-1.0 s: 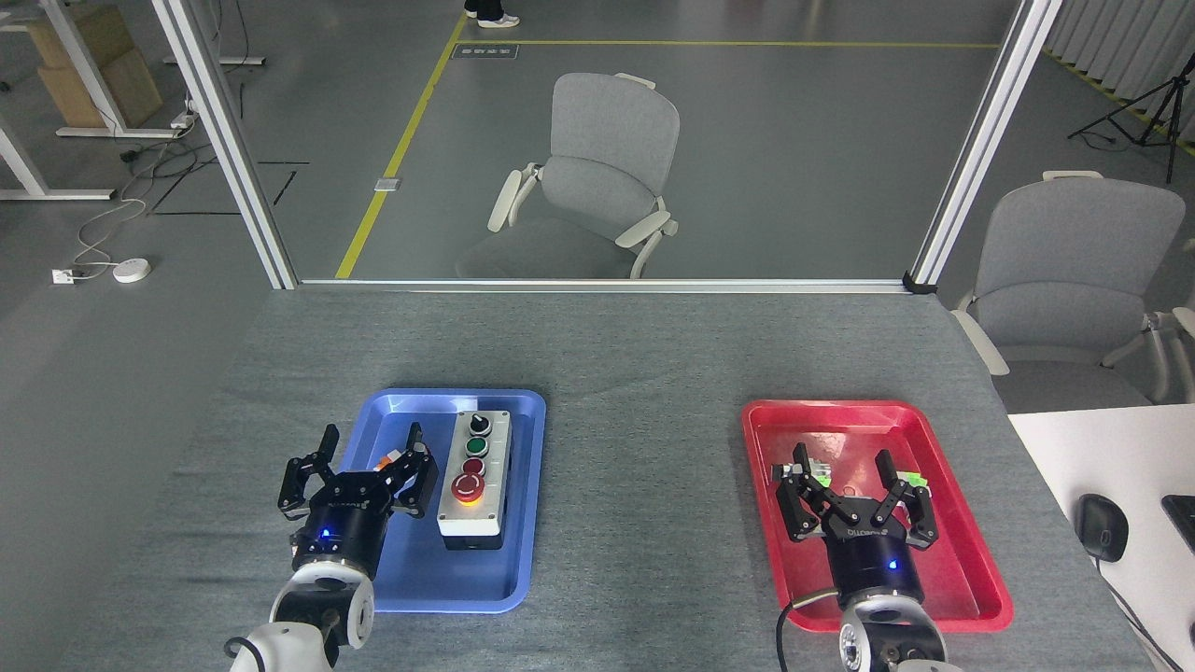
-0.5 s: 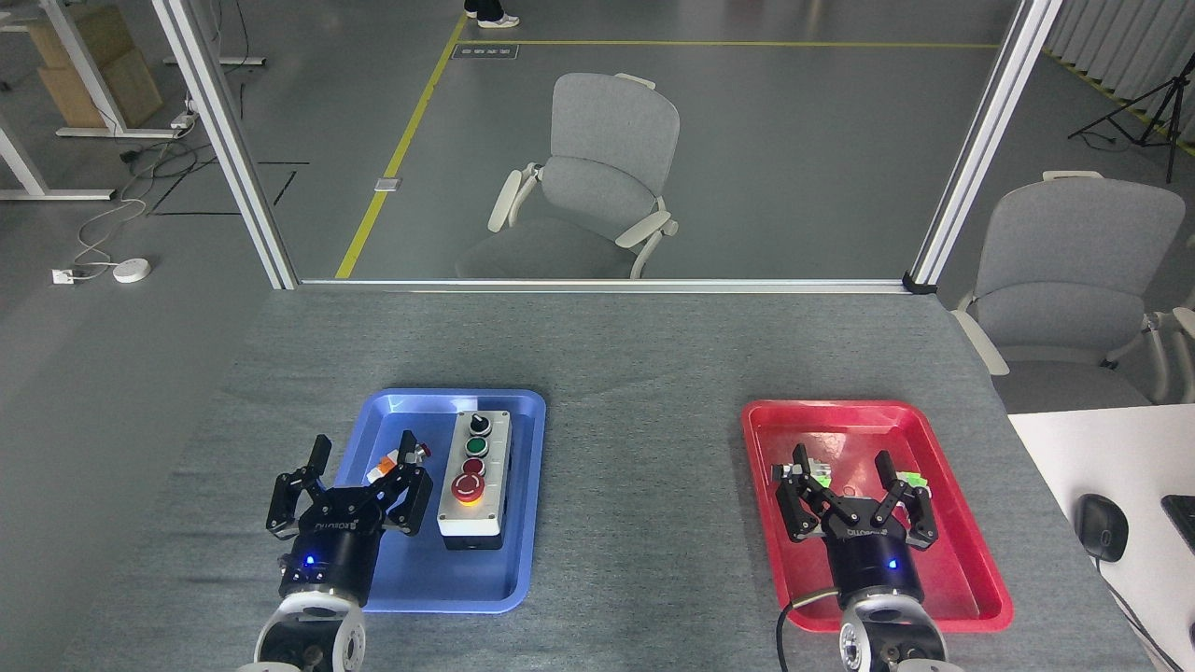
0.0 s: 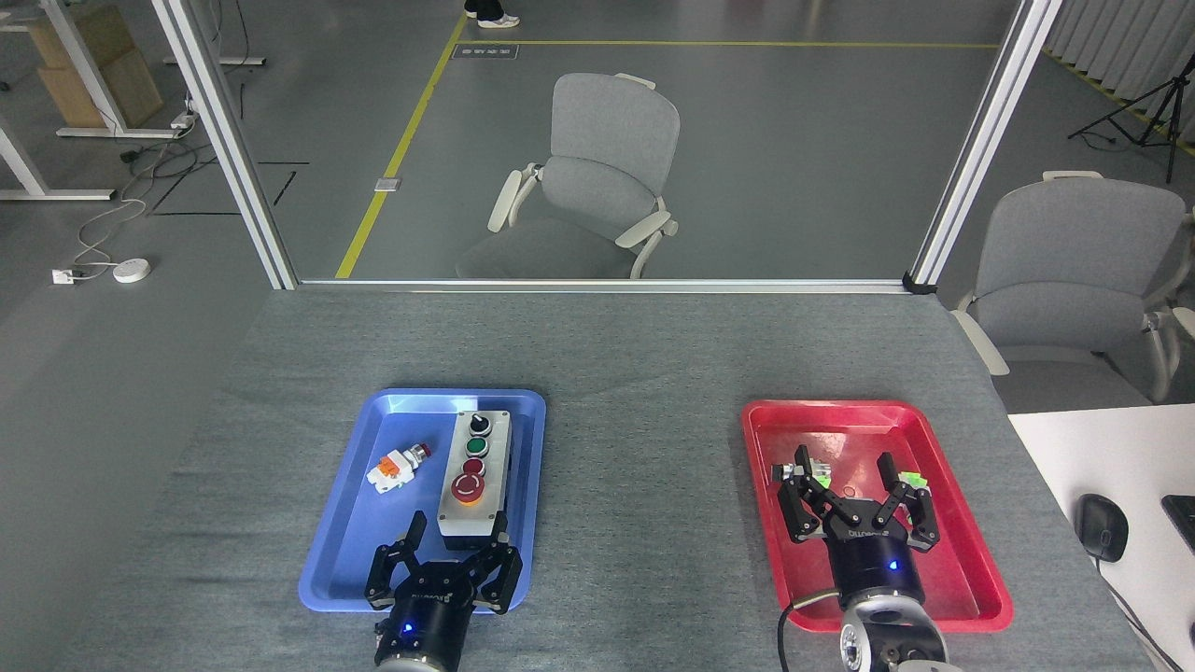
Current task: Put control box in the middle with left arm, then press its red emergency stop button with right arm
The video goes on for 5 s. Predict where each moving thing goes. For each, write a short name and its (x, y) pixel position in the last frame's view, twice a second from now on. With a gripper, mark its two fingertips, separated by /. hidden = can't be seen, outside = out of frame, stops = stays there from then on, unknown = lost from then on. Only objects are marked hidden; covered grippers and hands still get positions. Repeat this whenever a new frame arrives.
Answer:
grey control box with buttons: (476, 478) (476, 478) (476, 478) (489, 472) (502, 460) (510, 453) (515, 421) (560, 409) (624, 452) (655, 482) (659, 501)
white and orange push-button switch: (398, 467) (398, 467) (398, 467) (401, 467) (405, 467) (413, 465) (420, 462) stops
robot's left gripper: (419, 513)/(492, 511) (427, 519)/(498, 515) (427, 517)/(497, 513) (455, 505)/(523, 500) (468, 478)/(530, 474) (484, 465)/(528, 463) (514, 444)/(514, 444) (543, 405)/(543, 405) (625, 463)/(625, 463) (635, 485)/(668, 500) (620, 494)/(683, 524)
robot's right gripper: (877, 451)/(801, 447) (871, 458)/(796, 453) (871, 463)/(796, 459) (871, 464)/(796, 460) (870, 464)/(795, 460) (868, 464)/(793, 461) (867, 464)/(792, 460) (867, 464)/(792, 460) (866, 467)/(792, 463) (863, 467)/(789, 465) (850, 470)/(778, 468)

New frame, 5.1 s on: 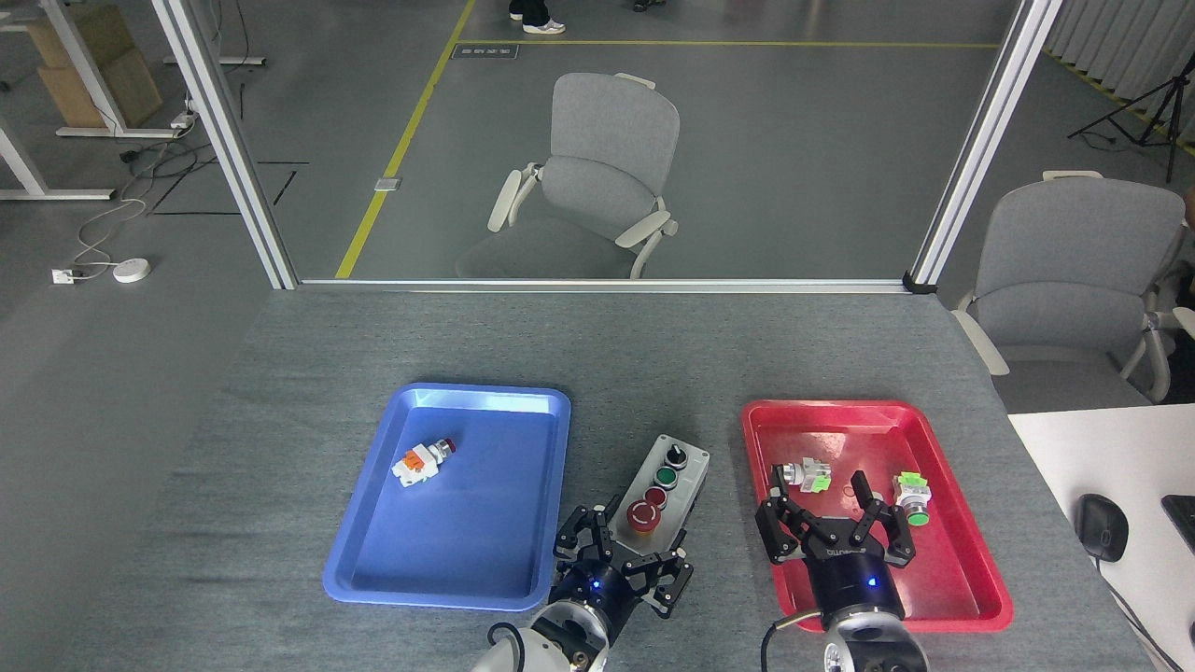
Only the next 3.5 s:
robot's left gripper: (619, 497)/(683, 528) (576, 521)/(642, 553) (437, 477)/(511, 493) (324, 439)/(399, 435) (306, 425)/(382, 417) (308, 418)/(384, 410) (312, 421)/(387, 413) (344, 457)/(416, 445)
robot's right gripper: (850, 469)/(778, 468) (790, 464)/(781, 464) (685, 483)/(685, 483) (636, 499)/(636, 499) (646, 508)/(642, 510) (806, 468)/(732, 473) (916, 480)/(837, 477) (937, 481)/(858, 475)

